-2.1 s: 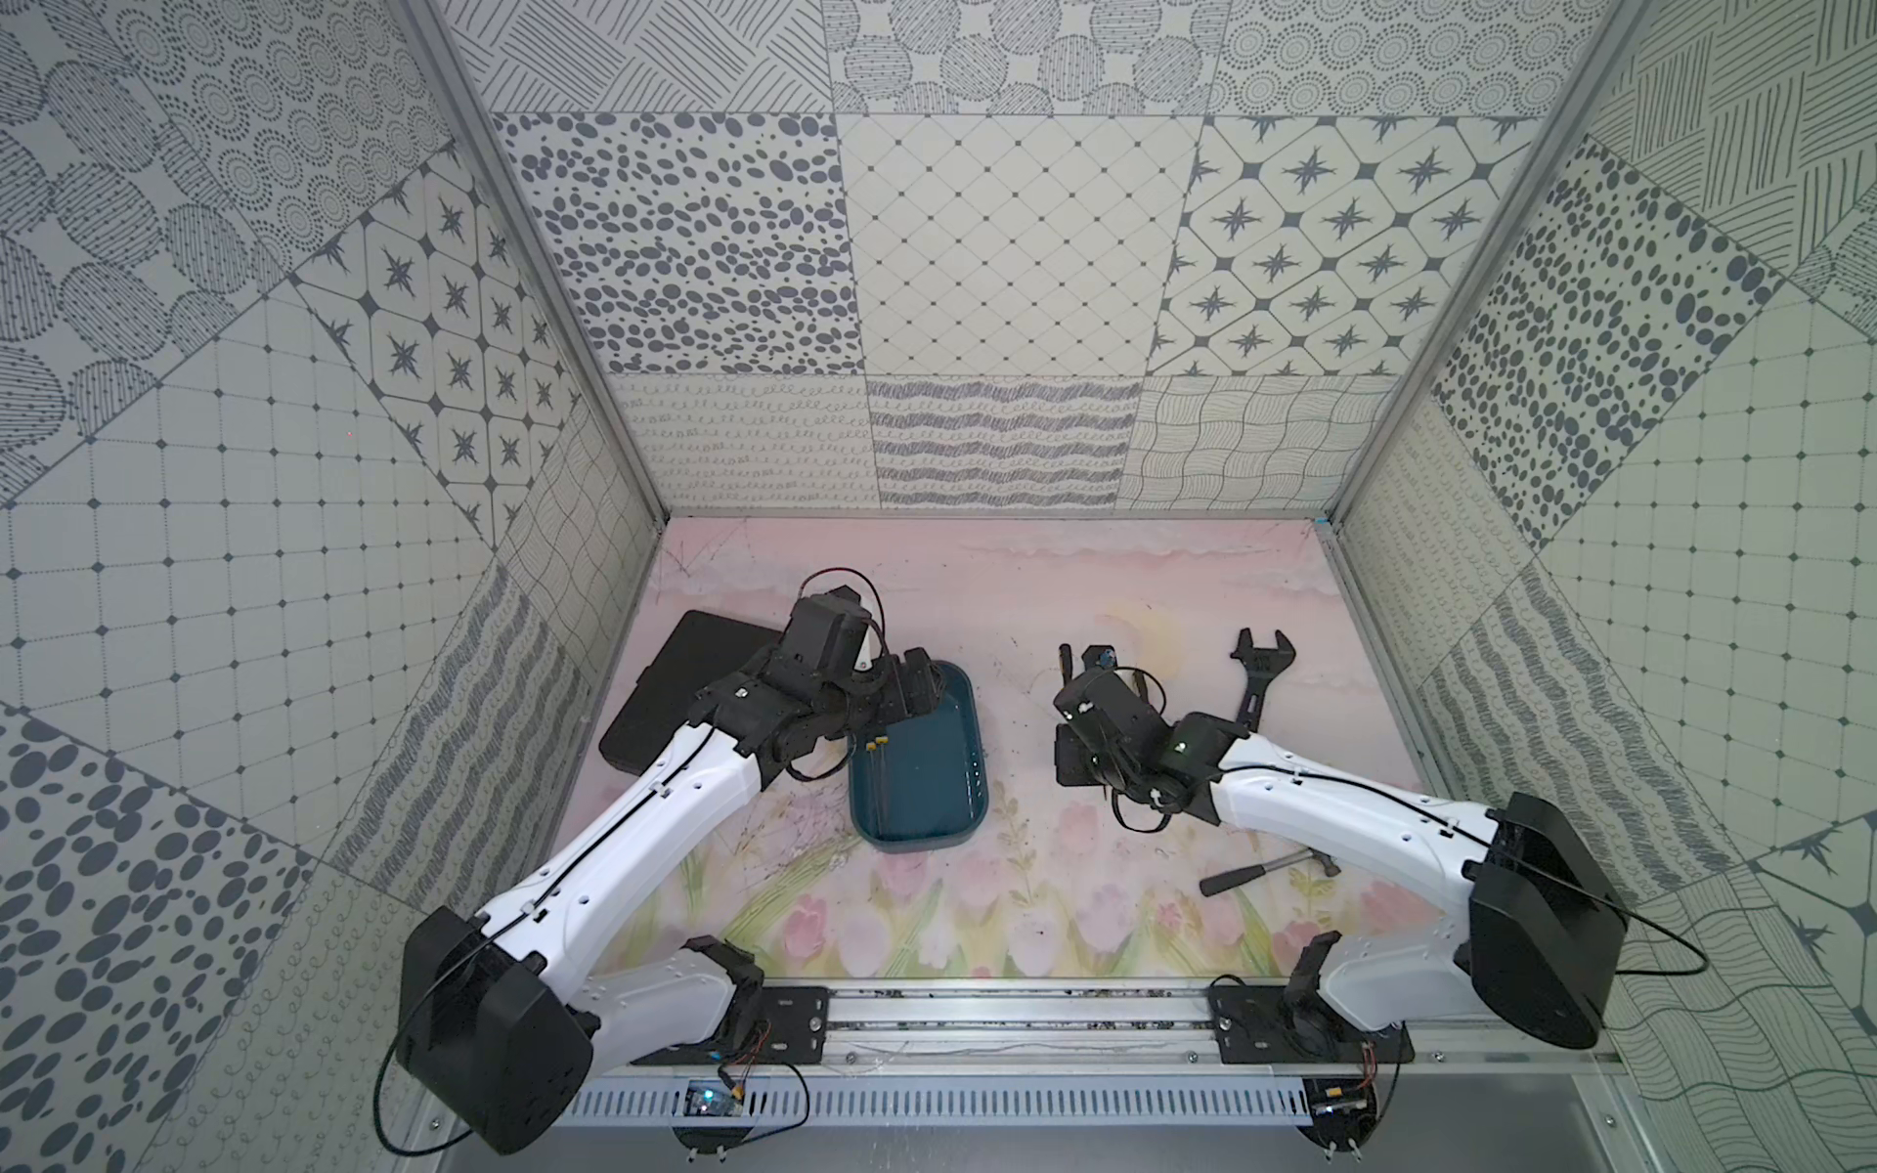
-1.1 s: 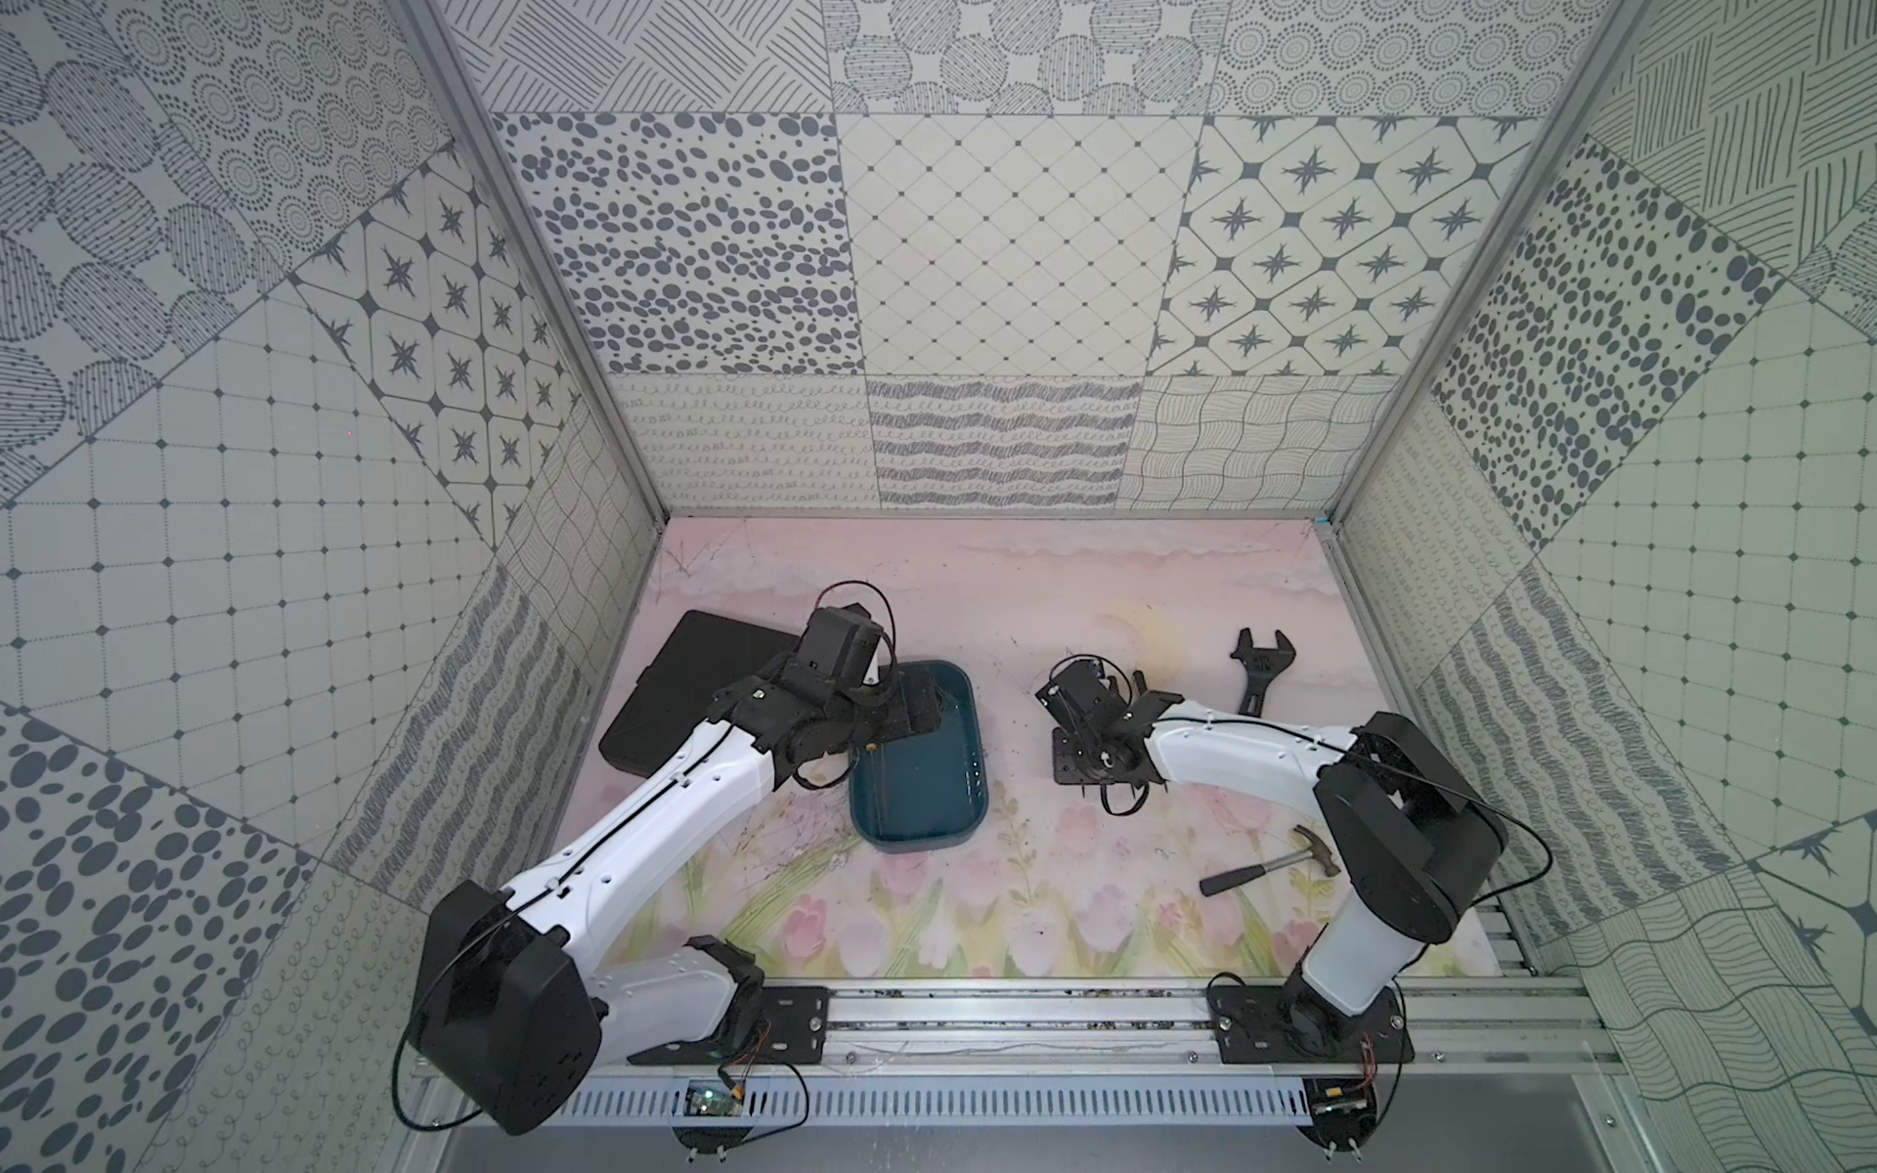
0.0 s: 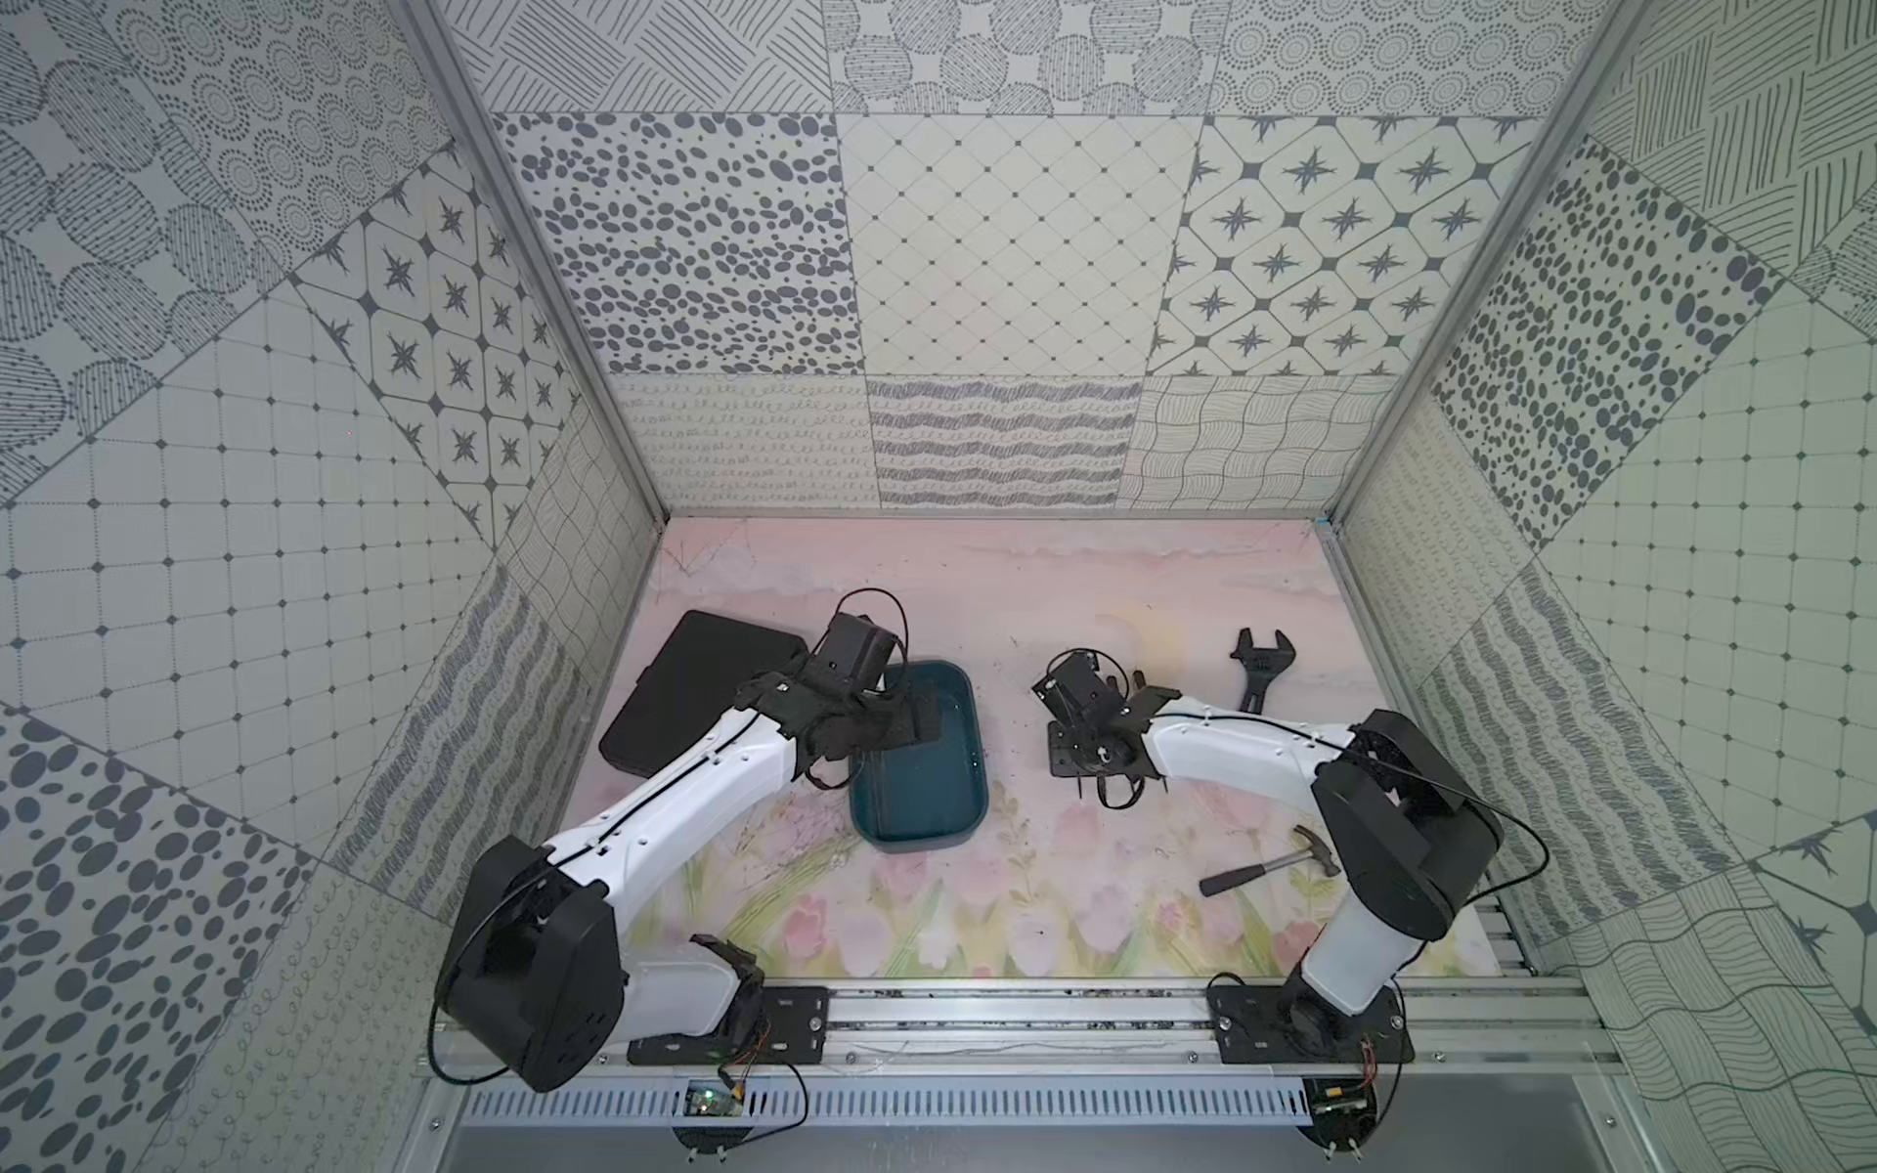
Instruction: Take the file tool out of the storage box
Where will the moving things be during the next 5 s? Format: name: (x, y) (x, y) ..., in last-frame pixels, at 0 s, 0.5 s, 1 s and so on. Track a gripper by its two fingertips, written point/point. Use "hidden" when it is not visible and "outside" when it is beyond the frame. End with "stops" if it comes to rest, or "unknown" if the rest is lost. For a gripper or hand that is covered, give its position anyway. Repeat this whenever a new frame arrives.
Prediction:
file with black and yellow handle: (883, 762) (883, 762) (883, 762) (883, 762) (880, 760) (887, 760) (912, 756) (931, 749) (940, 744) (944, 739) (958, 732)
robot's left gripper: (869, 729)/(938, 714) (879, 718)/(938, 705) (885, 711)/(926, 704) (878, 712)/(915, 707) (876, 713)/(908, 709) (886, 715)/(902, 713) (903, 719)/(914, 717) (920, 705)/(931, 701) (925, 702)/(935, 697) stops
robot's right gripper: (1070, 750)/(1082, 749) (1046, 736)/(1071, 732) (1025, 755)/(1054, 746) (1021, 769)/(1049, 758) (1023, 772)/(1052, 760) (1026, 774)/(1055, 762) (1014, 770)/(1041, 760) (975, 774)/(994, 771) (951, 778)/(963, 776) stops

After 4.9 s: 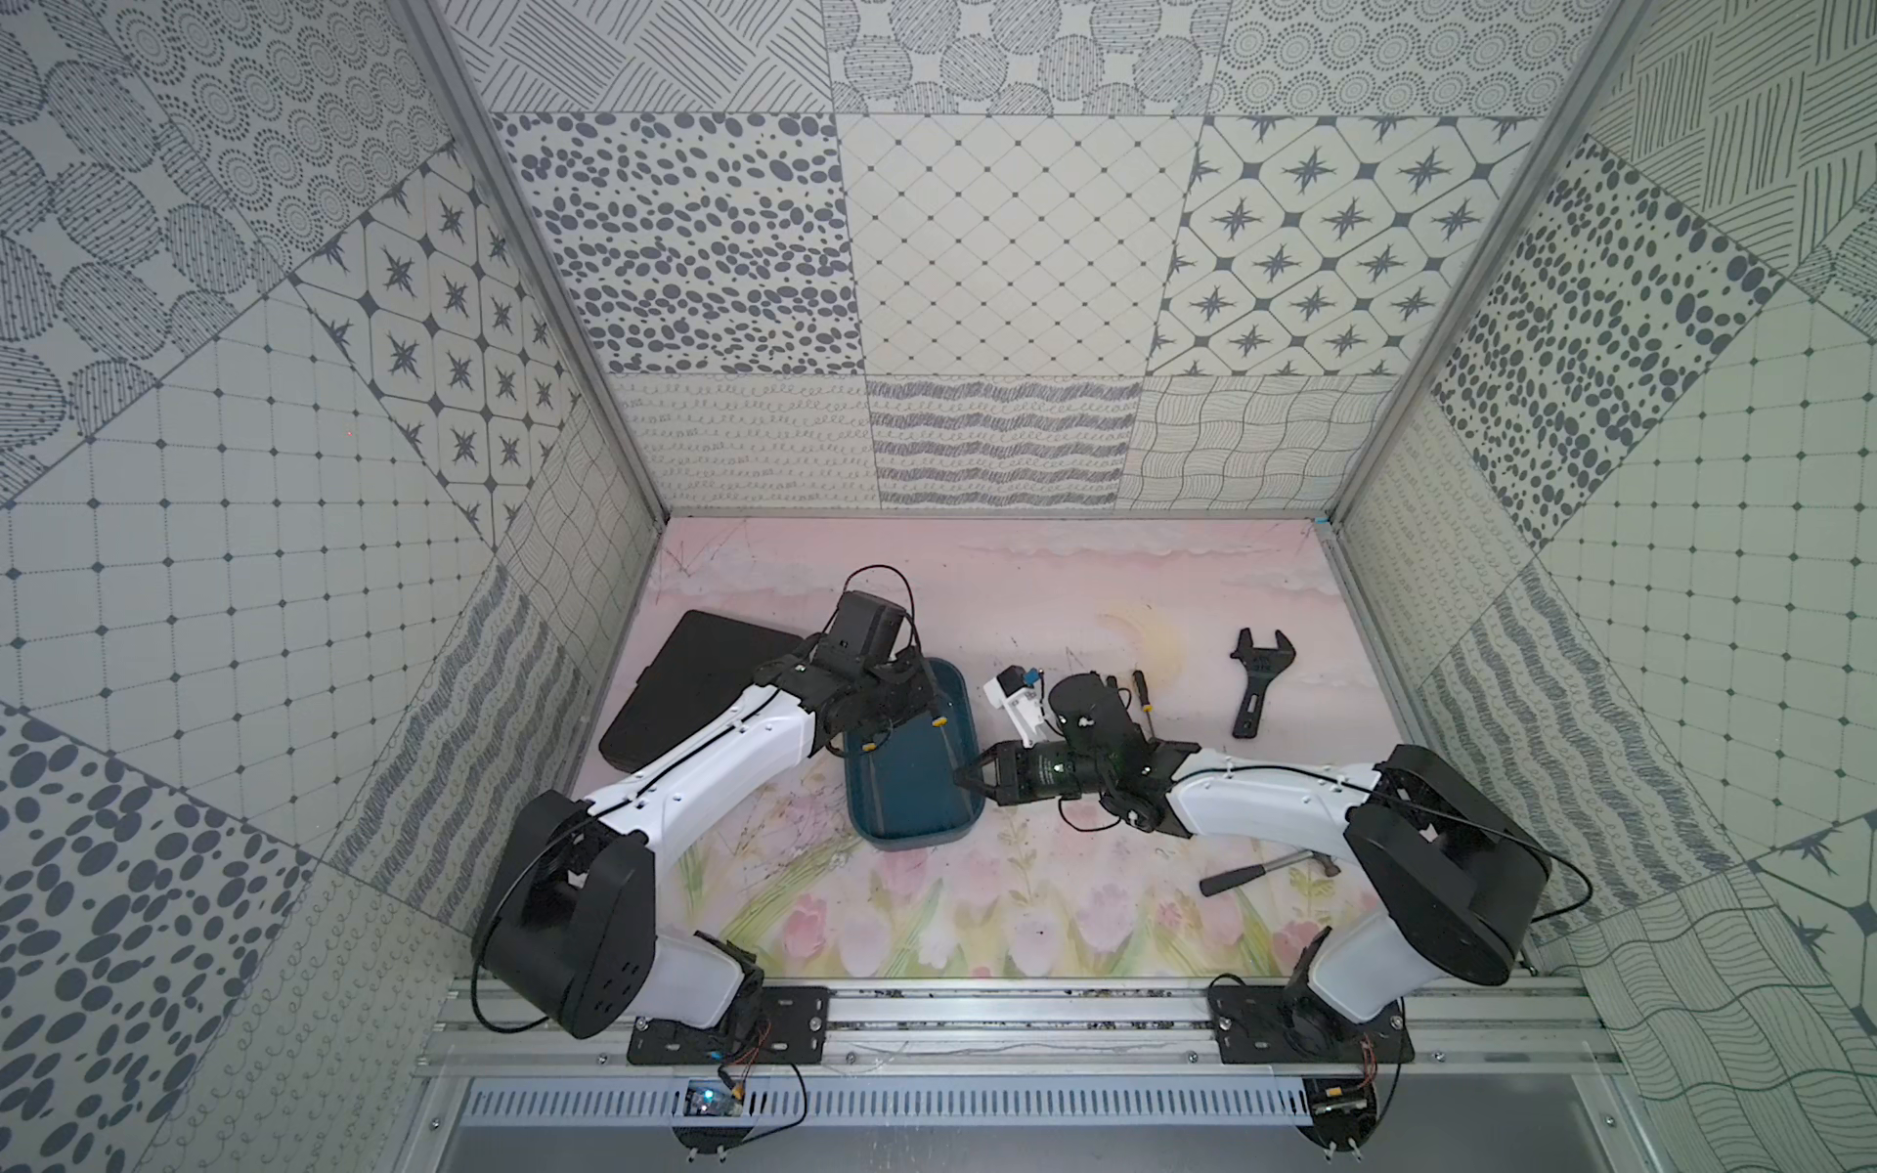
file with black and yellow handle: (944, 739) (994, 713) (1044, 718) hidden hidden hidden hidden (1047, 733) stops
robot's left gripper: (928, 694)/(937, 688) (920, 676)/(978, 648) (898, 692)/(961, 676) (885, 729)/(948, 713) (886, 744)/(949, 728) (880, 751)/(945, 735) (867, 752)/(934, 733) (870, 730)/(930, 713) (876, 712)/(928, 698) (870, 707)/(915, 698) (862, 713)/(900, 708)
robot's right gripper: (954, 780)/(956, 779) (1001, 755)/(1004, 755) (1048, 753)/(1052, 753) (1058, 752)/(1062, 752) (1052, 757)/(1056, 757) (1048, 757)/(1051, 757) (1044, 757)/(1055, 756) (1037, 729)/(1066, 728) (1024, 740)/(1075, 731) (1018, 764)/(1069, 749) (1028, 764)/(1078, 751)

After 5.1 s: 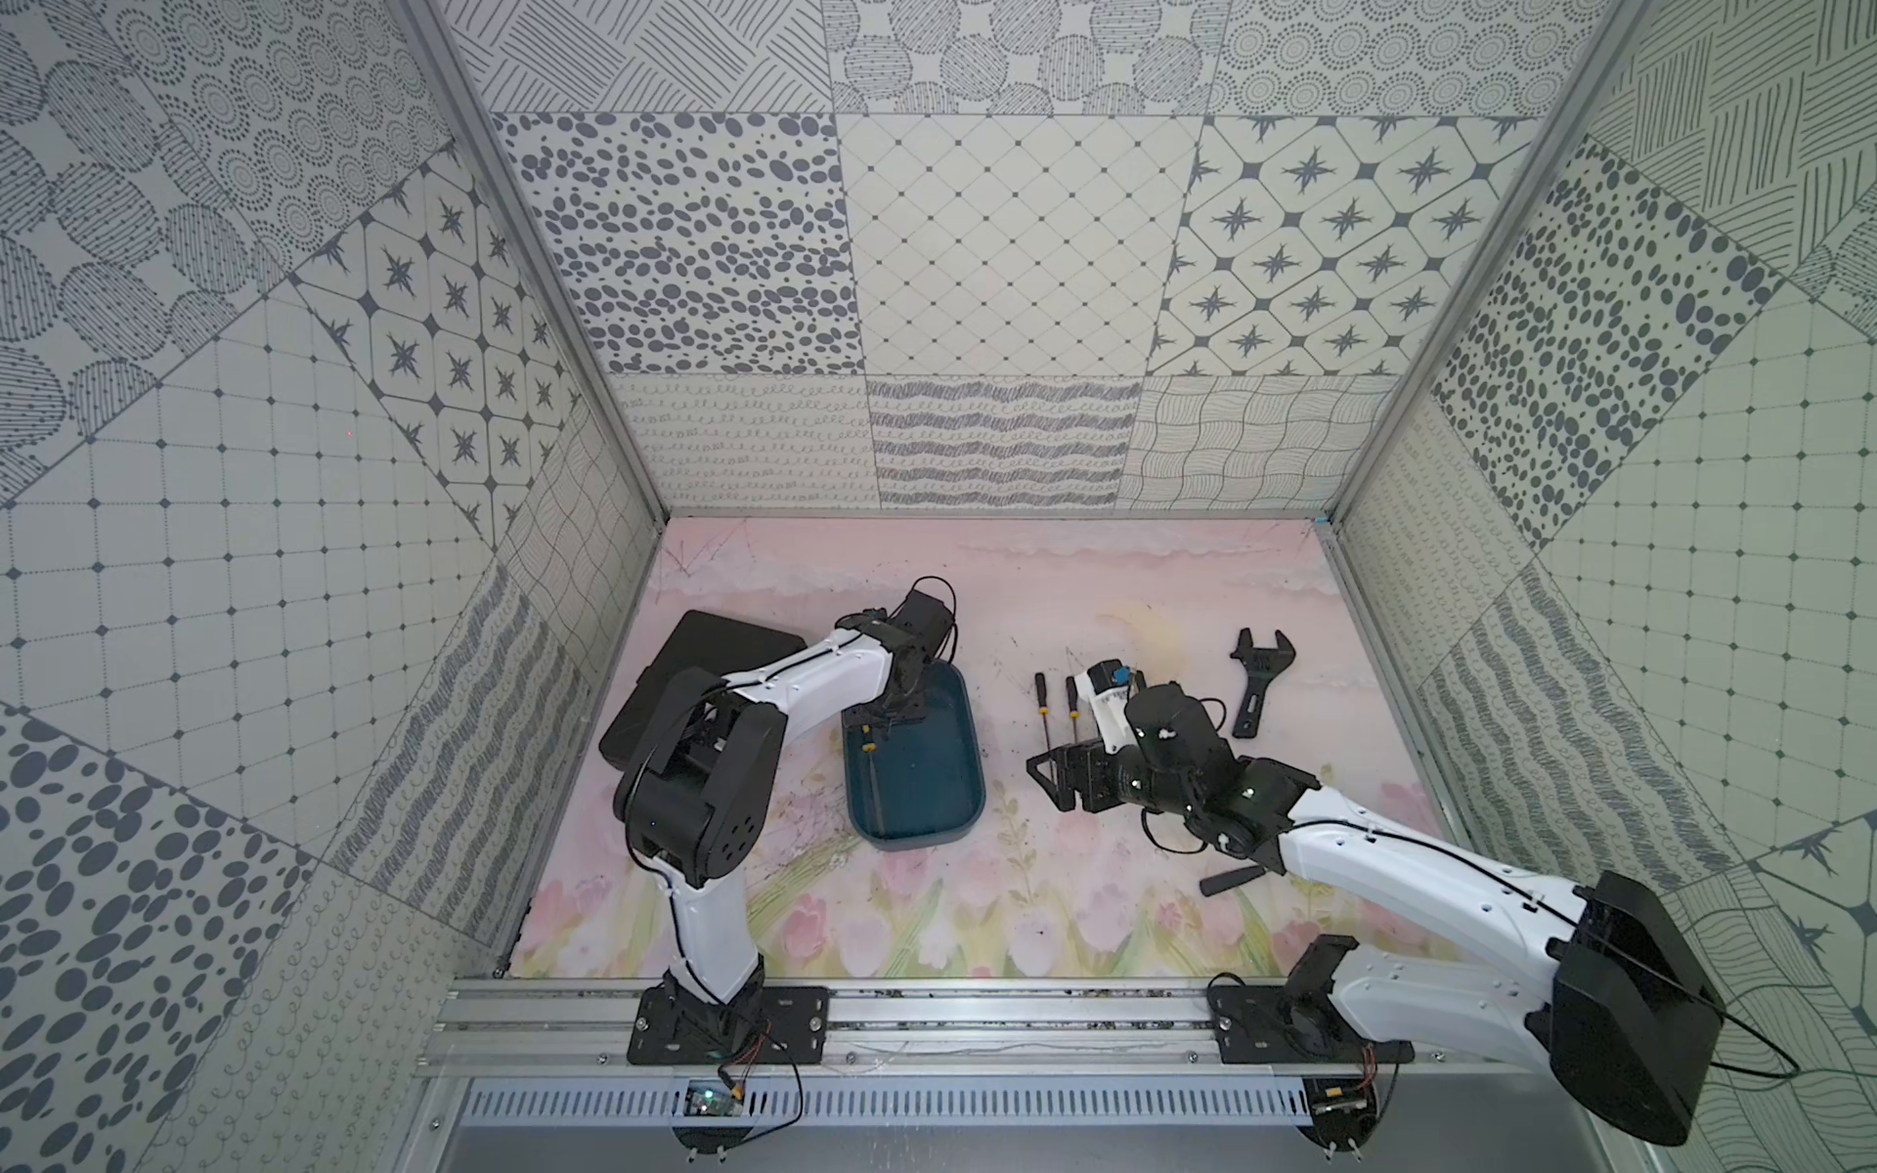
file with black and yellow handle: (871, 762) (871, 762) (868, 762) (894, 769) (914, 764) (933, 754) (941, 745) stops
robot's left gripper: (860, 715)/(898, 711) (858, 724)/(894, 721) (861, 719)/(893, 716) (886, 721)/(896, 719) (897, 718)/(908, 716) (916, 702)/(926, 697) (925, 694)/(935, 688) stops
robot's right gripper: (1029, 765)/(1079, 752) (1032, 768)/(1082, 758) (1032, 768)/(1082, 758) (1033, 770)/(1083, 760) (1028, 774)/(1075, 765) (990, 766)/(1020, 761) (962, 772)/(975, 769) (954, 778)/(964, 776) (953, 782)/(959, 781) stops

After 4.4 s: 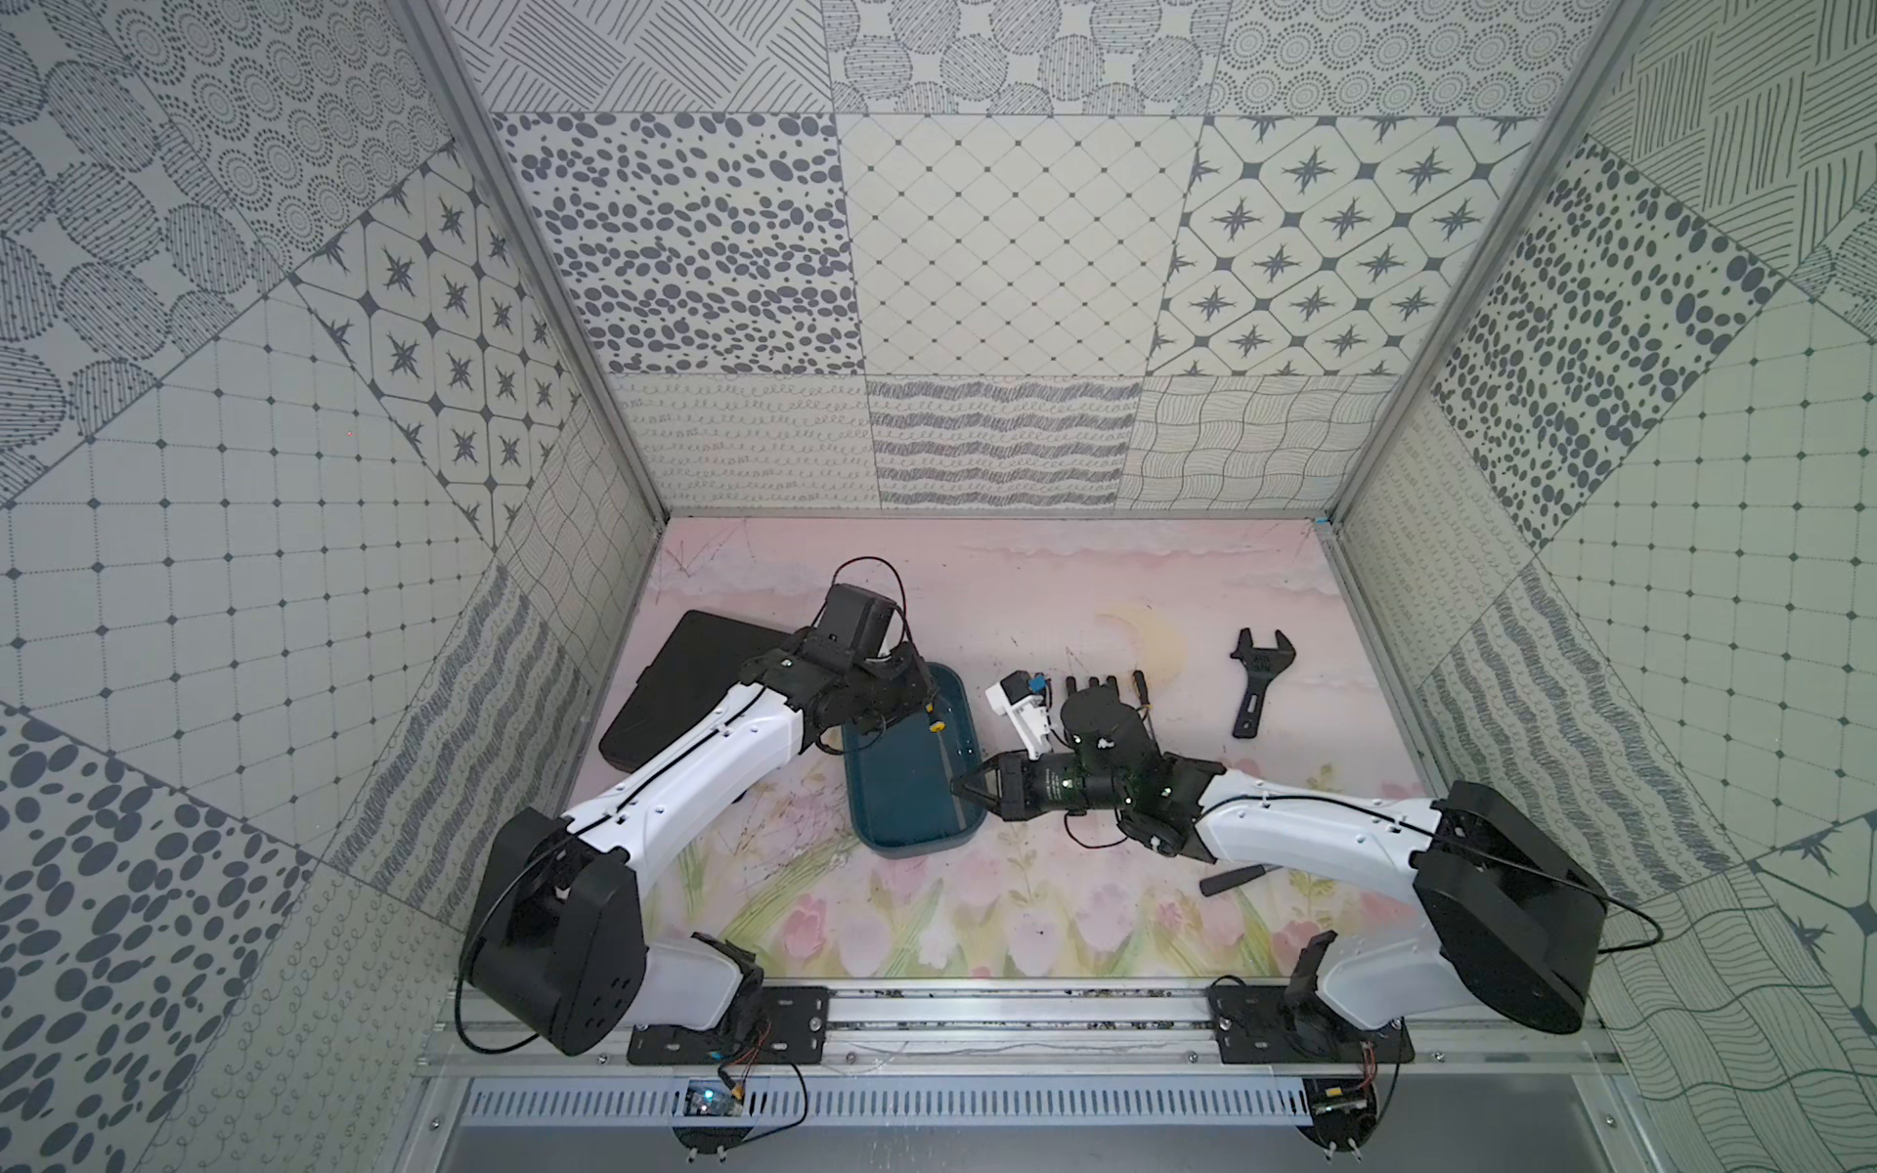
file with black and yellow handle: (944, 742) (944, 741) (944, 739) (972, 731) (1006, 721) hidden hidden hidden hidden (1029, 733) (1029, 733)
robot's left gripper: (925, 693)/(935, 687) (923, 688)/(933, 682) (923, 686)/(933, 681) (904, 686)/(960, 657) (889, 691)/(954, 671) (849, 718)/(920, 703) (836, 739)/(909, 725) (835, 741)/(908, 727) (832, 743)/(905, 729) (812, 743)/(886, 725) (788, 737)/(865, 717)
robot's right gripper: (950, 788)/(955, 787) (946, 788)/(952, 787) (953, 787)/(955, 787) (979, 786)/(982, 785) (1011, 757)/(1014, 757) (1016, 755)/(1019, 755) (1022, 760)/(1026, 760) (1025, 760)/(1035, 760) (1016, 755)/(1042, 752) (1049, 720)/(1116, 715) (1167, 685)/(1235, 692)

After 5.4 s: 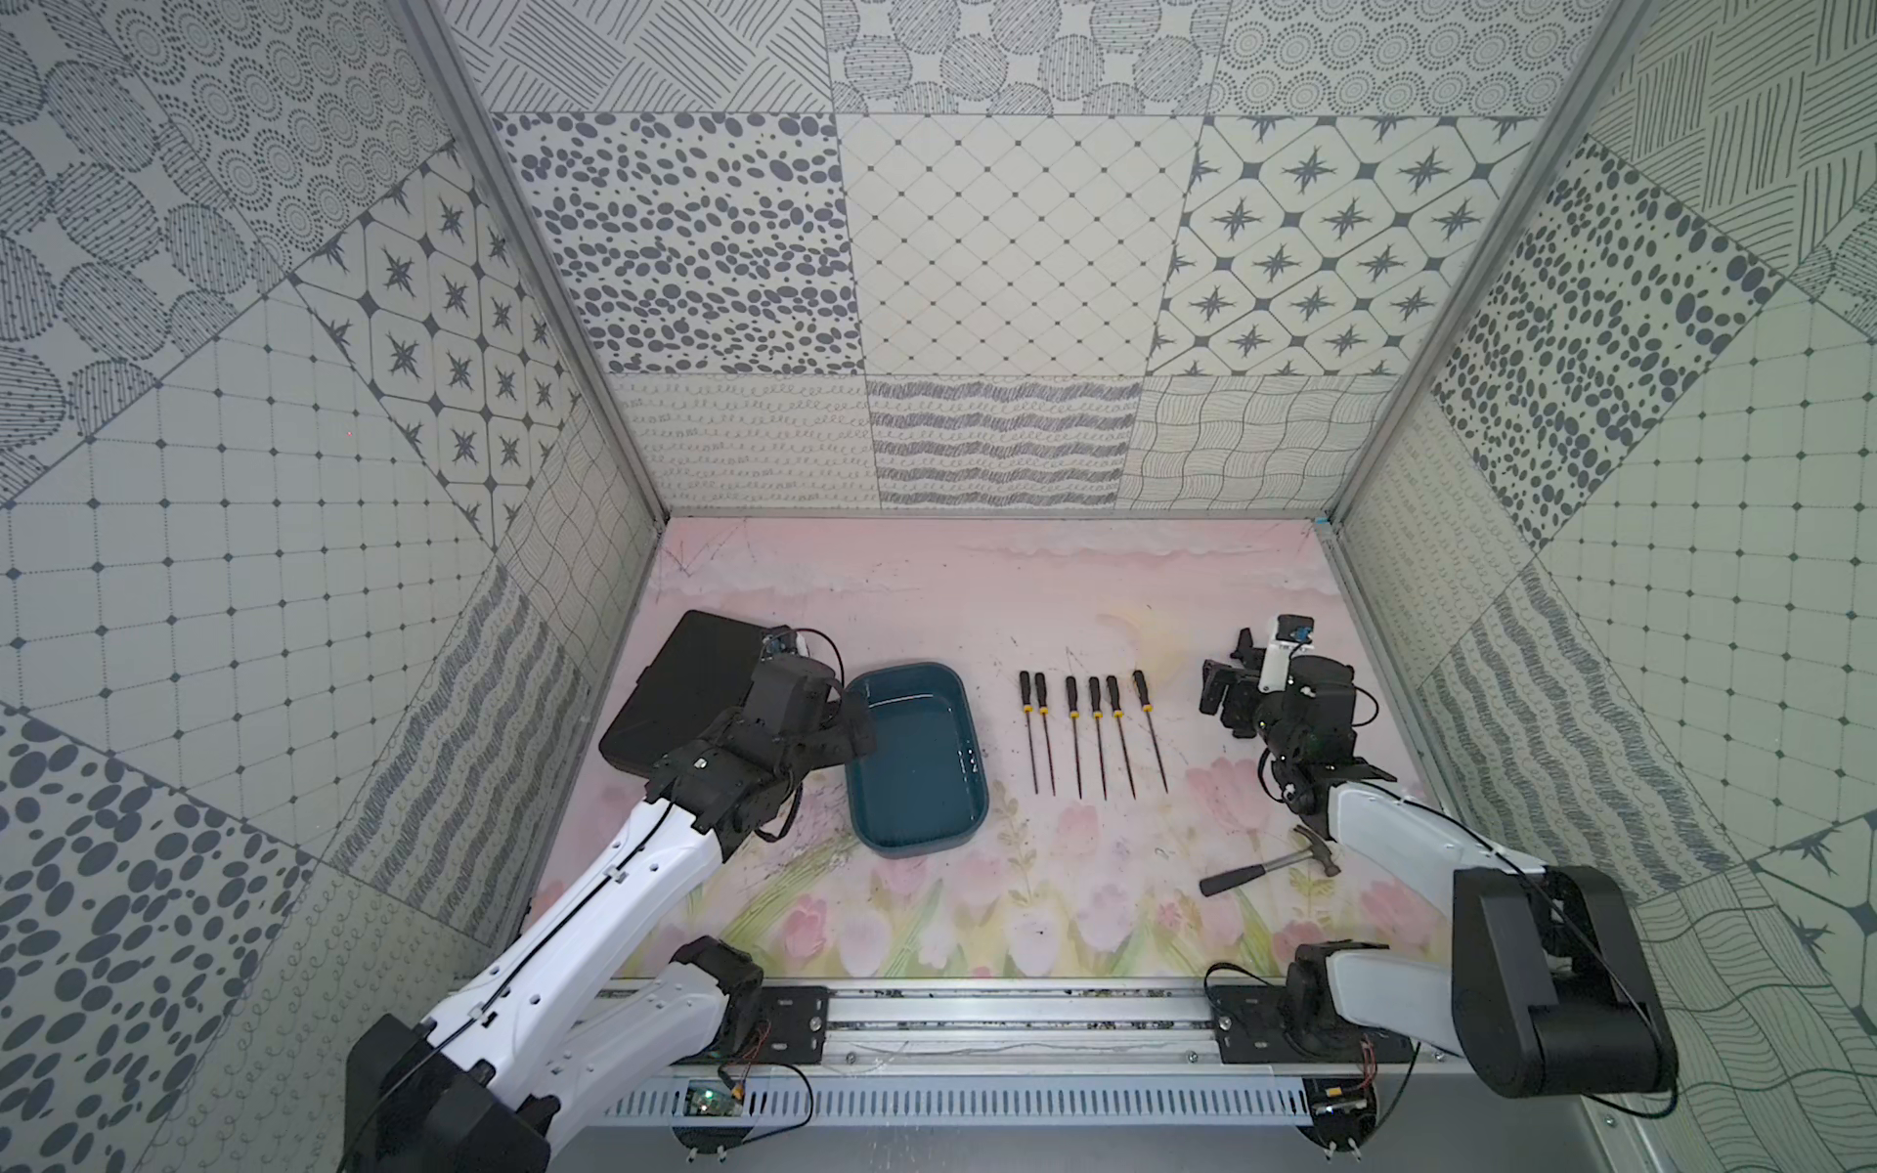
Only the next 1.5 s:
robot's left gripper: (785, 723)/(862, 706) (762, 721)/(836, 705) (744, 718)/(815, 706) (767, 683)/(834, 682)

